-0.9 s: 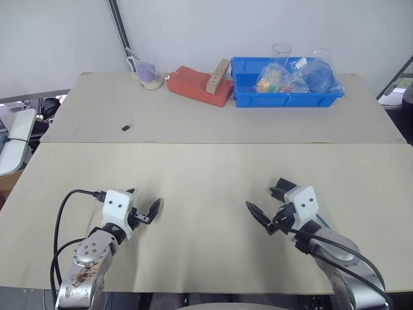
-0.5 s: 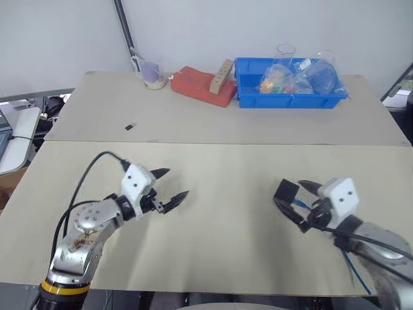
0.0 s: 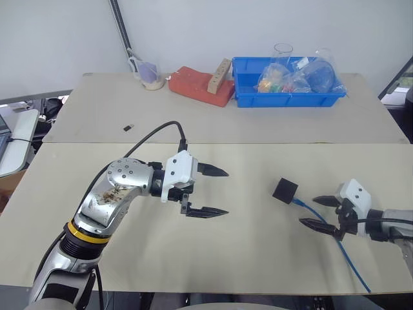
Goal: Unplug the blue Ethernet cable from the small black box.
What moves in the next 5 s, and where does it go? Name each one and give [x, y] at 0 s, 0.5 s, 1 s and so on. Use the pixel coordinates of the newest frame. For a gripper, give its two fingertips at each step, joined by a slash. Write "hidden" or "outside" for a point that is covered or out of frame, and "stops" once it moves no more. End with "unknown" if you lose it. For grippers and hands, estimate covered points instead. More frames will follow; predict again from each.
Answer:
small black box: [285, 191] [281, 188] [265, 163] [219, 147] [200, 147] [197, 153] [199, 159] [201, 156] [202, 156] [203, 159] [204, 161]
blue Ethernet cable: [336, 239] [332, 234] [317, 194] [264, 159] [247, 155] [246, 163] [249, 169] [249, 168] [250, 169] [252, 174] [253, 176]
left gripper: [229, 175]/[228, 212] [226, 176]/[226, 214] [205, 155]/[214, 181] [194, 141]/[208, 154] [196, 145]/[208, 154] [199, 152]/[207, 161] [202, 157]/[207, 167] [204, 155]/[209, 165] [204, 155]/[209, 165] [205, 158]/[210, 168] [206, 160]/[211, 170]
right gripper: [312, 200]/[299, 220] [303, 192]/[297, 203] [286, 170]/[282, 175] [241, 145]/[241, 151] [223, 142]/[223, 149] [222, 150]/[224, 168] [219, 146]/[222, 175] [217, 152]/[217, 169] [217, 155]/[216, 168] [220, 160]/[218, 169] [218, 161]/[217, 173]

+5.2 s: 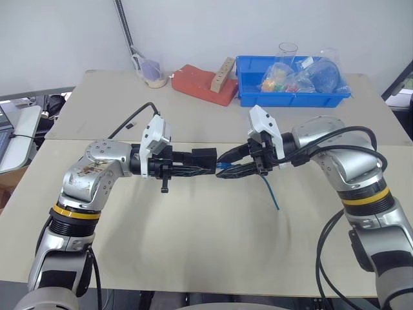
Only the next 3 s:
small black box: [204, 161] [205, 161] [203, 165] [192, 170] [172, 166] [144, 158] [136, 158]
blue Ethernet cable: [254, 176] [254, 178] [261, 180] [303, 199] [311, 207] stops
left gripper: [206, 160]/[211, 170] [206, 161]/[211, 170] [205, 163]/[210, 173] [195, 169]/[199, 179] [172, 165]/[179, 172] [142, 156]/[152, 160] [132, 156]/[143, 159]
right gripper: [217, 160]/[216, 176] [220, 164]/[217, 171] [229, 166]/[227, 174] [263, 175]/[261, 180] [253, 167]/[247, 180] [237, 151]/[224, 174] [233, 145]/[218, 171]

